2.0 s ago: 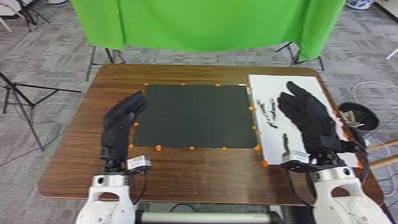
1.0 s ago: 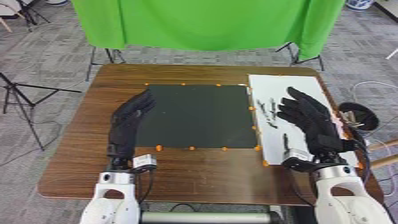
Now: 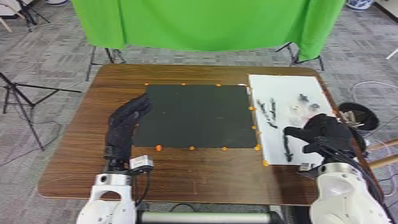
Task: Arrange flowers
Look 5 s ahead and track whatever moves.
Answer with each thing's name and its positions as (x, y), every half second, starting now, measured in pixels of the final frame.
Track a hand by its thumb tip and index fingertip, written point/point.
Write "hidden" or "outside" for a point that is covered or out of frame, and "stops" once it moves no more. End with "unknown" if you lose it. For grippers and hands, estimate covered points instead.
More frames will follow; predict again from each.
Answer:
single dark green sprig: (287, 147) (287, 147) (288, 148) (289, 148) (289, 148) (288, 146) (280, 138) (258, 126) (215, 112) (179, 116) (160, 126)
left hand: (137, 115)/(150, 106) (137, 116)/(152, 108) (140, 117)/(154, 109) (142, 117)/(156, 109) (145, 117)/(158, 110) (144, 117)/(157, 111) (138, 117)/(150, 111) (120, 117)/(130, 111) (91, 117)/(97, 113) (93, 122)/(98, 119) (104, 123)/(109, 119)
right hand: (285, 131)/(304, 149) (282, 146)/(297, 159) (284, 147)/(295, 159) (287, 148)/(294, 159) (290, 149)/(292, 158) (288, 148)/(291, 157) (278, 138)/(283, 145) (255, 125)/(261, 131) (214, 111)/(220, 115) (181, 115)/(186, 118) (161, 125)/(166, 128)

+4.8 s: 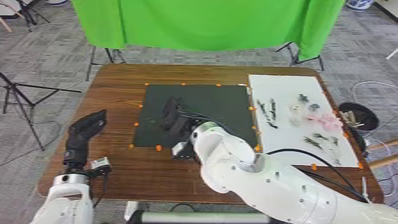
single dark green sprig: (160, 127) (159, 125) (165, 128) (165, 131) (164, 133) (162, 134) stops
left hand: (101, 123)/(106, 119) (108, 122)/(113, 119) (114, 123)/(119, 120) (117, 123)/(123, 121) (119, 123)/(124, 121) (119, 123)/(124, 121) (119, 123)/(124, 121) (118, 123)/(124, 121) (118, 123)/(124, 121) (117, 122)/(122, 120) (102, 123)/(108, 120)
right hand: (162, 125)/(167, 129) (160, 124)/(165, 128) (167, 127)/(172, 131) (167, 130)/(172, 134) (165, 133)/(171, 136) (163, 133)/(171, 136) (162, 131)/(171, 134) (163, 132)/(171, 131) (163, 136)/(170, 130) (170, 118)/(173, 107) (219, 112)/(227, 108)

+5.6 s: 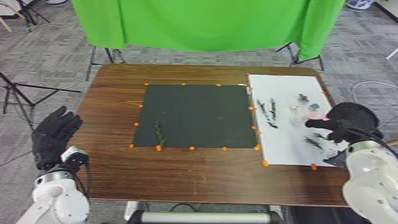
three-branched light green sprig: (325, 147) (326, 147) (318, 141) (272, 113) (214, 112) (184, 119) (181, 117) (181, 123) (175, 132) stops
left hand: (73, 127)/(81, 121) (78, 128)/(86, 122) (81, 129)/(89, 123) (82, 129)/(91, 124) (84, 129)/(93, 124) (87, 129)/(96, 124) (88, 129)/(96, 124) stops
right hand: (307, 123)/(328, 138) (316, 148)/(334, 159) (317, 145)/(328, 153) (264, 118)/(272, 127) (212, 117)/(220, 126) (186, 123)/(193, 130) (183, 121)/(189, 128) (182, 126)/(189, 132) (180, 127)/(188, 136) (176, 130)/(181, 133) (171, 134)/(172, 129)

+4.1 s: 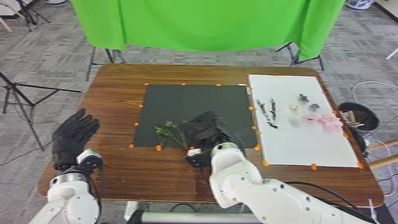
three-branched light green sprig: (174, 134) (174, 134) (174, 135) (174, 135) (176, 135) (178, 134) (179, 134) (180, 134) (183, 133) stops
right hand: (180, 127)/(188, 136) (175, 131)/(180, 132) (170, 135)/(171, 128) (168, 136)/(166, 125) (171, 133)/(171, 123) (165, 129)/(177, 120) (162, 128)/(172, 118) (164, 132)/(169, 123) (163, 125)/(173, 115) (180, 108)/(192, 93) (222, 88)/(240, 77)

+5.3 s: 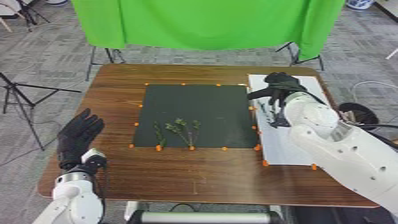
forked dark green sprig: (268, 113) (268, 113) (268, 113) (269, 113) (272, 113) (269, 115) (260, 106) (240, 112) (223, 122) (224, 129) (226, 132)
right hand: (248, 96)/(269, 103) (252, 105)/(272, 111) (256, 112)/(274, 116) (261, 113)/(272, 116) (267, 114)/(273, 116) (264, 114)/(269, 118) (255, 106)/(261, 111) (236, 111)/(242, 116) (219, 121)/(225, 124) (220, 130)/(225, 133) (221, 136)/(227, 136)

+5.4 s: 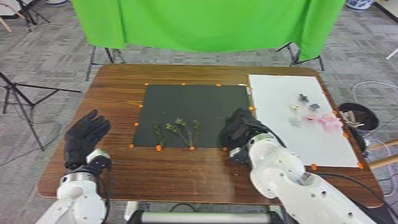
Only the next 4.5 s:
small pale white flower: (295, 122) (295, 122) (295, 122) (295, 122) (295, 122) (295, 122) (295, 122) (296, 122) (289, 117) (277, 107)
left hand: (101, 131)/(110, 126) (101, 131)/(110, 126) (101, 131)/(111, 126) (102, 131)/(111, 126) (102, 131)/(111, 126) (102, 131)/(111, 126) (102, 131)/(111, 126) (102, 131)/(111, 126) (97, 129)/(106, 123) (88, 126)/(98, 120)
right hand: (220, 137)/(227, 137) (221, 137)/(228, 135) (223, 135)/(231, 134) (224, 131)/(233, 132) (243, 120)/(255, 124) (273, 105)/(291, 113) (283, 119)/(299, 126) (290, 126)/(301, 131) (286, 121)/(294, 127) (274, 111)/(284, 118)

